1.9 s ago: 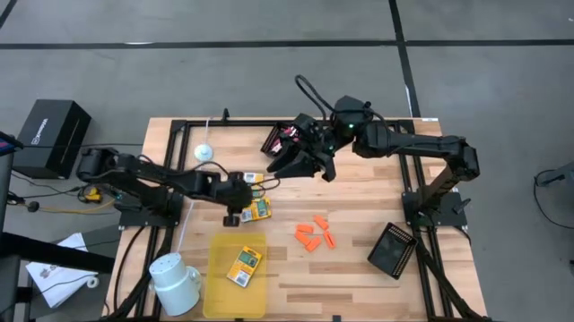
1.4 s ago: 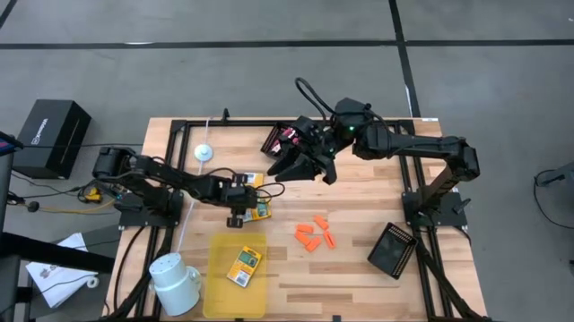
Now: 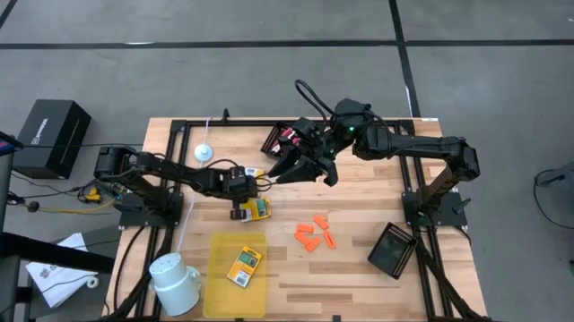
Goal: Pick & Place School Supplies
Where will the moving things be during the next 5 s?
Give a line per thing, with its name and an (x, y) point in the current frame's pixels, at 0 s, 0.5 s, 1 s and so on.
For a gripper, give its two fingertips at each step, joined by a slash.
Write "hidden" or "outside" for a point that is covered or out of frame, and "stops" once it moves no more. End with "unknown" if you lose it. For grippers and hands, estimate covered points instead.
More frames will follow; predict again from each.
yellow crayon box: (253, 181) (253, 181) (253, 182) hidden hidden hidden (244, 191) (244, 230) (244, 259) (248, 272) (251, 286)
robot's left gripper: (249, 195)/(249, 195) (260, 189)/(260, 189) (257, 189)/(258, 196) (260, 189)/(260, 199) (259, 187)/(259, 187) (260, 179)/(260, 179) (252, 188)/(252, 188) (246, 236)/(246, 236) (241, 262)/(241, 263) (241, 264)/(241, 268) (250, 245)/(252, 253)
robot's right gripper: (278, 181)/(270, 176) (279, 179)/(271, 174) (282, 178)/(274, 172) (282, 178)/(274, 172) (283, 177)/(274, 172) (283, 175)/(275, 169) (285, 166)/(276, 160) (286, 160)/(277, 154) (286, 162)/(277, 156) (290, 170)/(280, 164) (292, 175)/(282, 169)

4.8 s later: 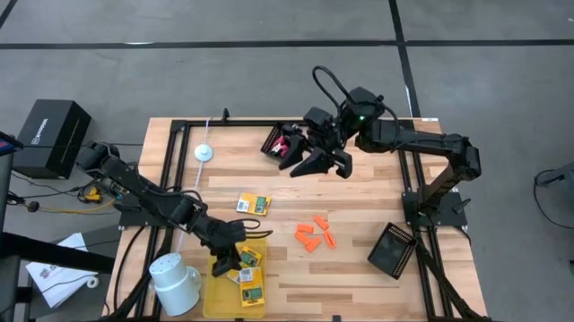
yellow crayon box: (254, 205) (254, 205) (254, 205) (254, 205) (254, 205) (254, 205) (254, 205) (251, 205) (244, 205) stops
robot's left gripper: (240, 262)/(240, 270) (258, 210)/(261, 217) (246, 190)/(249, 197) (239, 199)/(243, 205) (240, 200)/(243, 205) (239, 187)/(243, 191) (238, 183)/(242, 187) stops
robot's right gripper: (292, 174)/(282, 168) (279, 163)/(272, 157) (286, 171)/(290, 167) (286, 186)/(290, 185) (276, 199)/(280, 199) (267, 209)/(272, 210) (269, 201)/(275, 202) (269, 196)/(274, 198) (252, 200)/(257, 201) (254, 201)/(254, 201) (252, 198)/(252, 198)

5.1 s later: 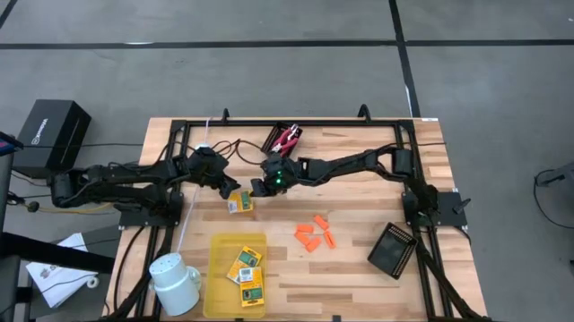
yellow crayon box: (240, 201) (241, 196) (245, 230) (250, 254) (235, 267) (229, 261) (226, 258) stops
robot's left gripper: (237, 182)/(241, 185) (236, 179)/(240, 182) (236, 178)/(240, 182) (237, 178)/(241, 181) (238, 177)/(242, 180) (238, 177)/(242, 180) (238, 177)/(242, 180) (253, 163)/(254, 166) (258, 174)/(258, 179) stops
robot's right gripper: (250, 195)/(250, 195) (248, 191)/(248, 191) (250, 224)/(250, 224) (251, 247)/(251, 247) (233, 260)/(233, 260) (229, 251)/(230, 251) (228, 225)/(226, 226) (256, 181)/(256, 178) (301, 189)/(305, 185) (327, 209)/(332, 208) (335, 200)/(339, 199)

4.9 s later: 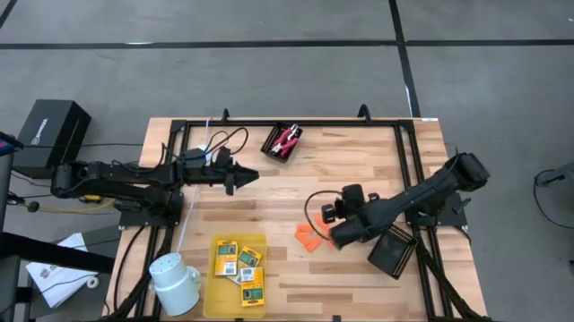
robot's right gripper: (337, 198)/(342, 197) (336, 201)/(337, 200) (329, 193)/(329, 193) (317, 212)/(317, 212) (321, 219)/(321, 219) (321, 219)/(321, 219) (321, 221)/(321, 221) (318, 223)/(318, 223) (316, 220)/(316, 220) (321, 218)/(321, 218) (325, 215)/(325, 215)

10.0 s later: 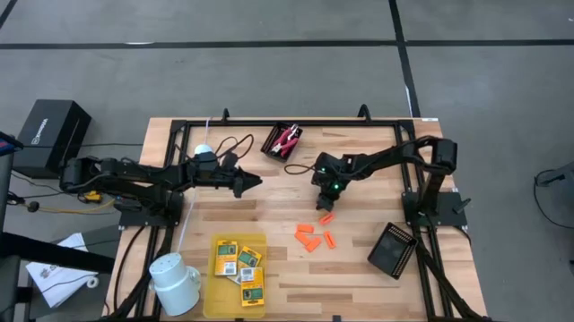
robot's right gripper: (317, 208)/(317, 208) (326, 212)/(326, 212) (326, 215)/(326, 215) (326, 218)/(326, 218) (324, 211)/(324, 211) (318, 200)/(318, 200) (311, 188)/(311, 188) (328, 201)/(329, 196) (324, 221)/(326, 211) (320, 221)/(321, 212) (320, 220)/(321, 211)

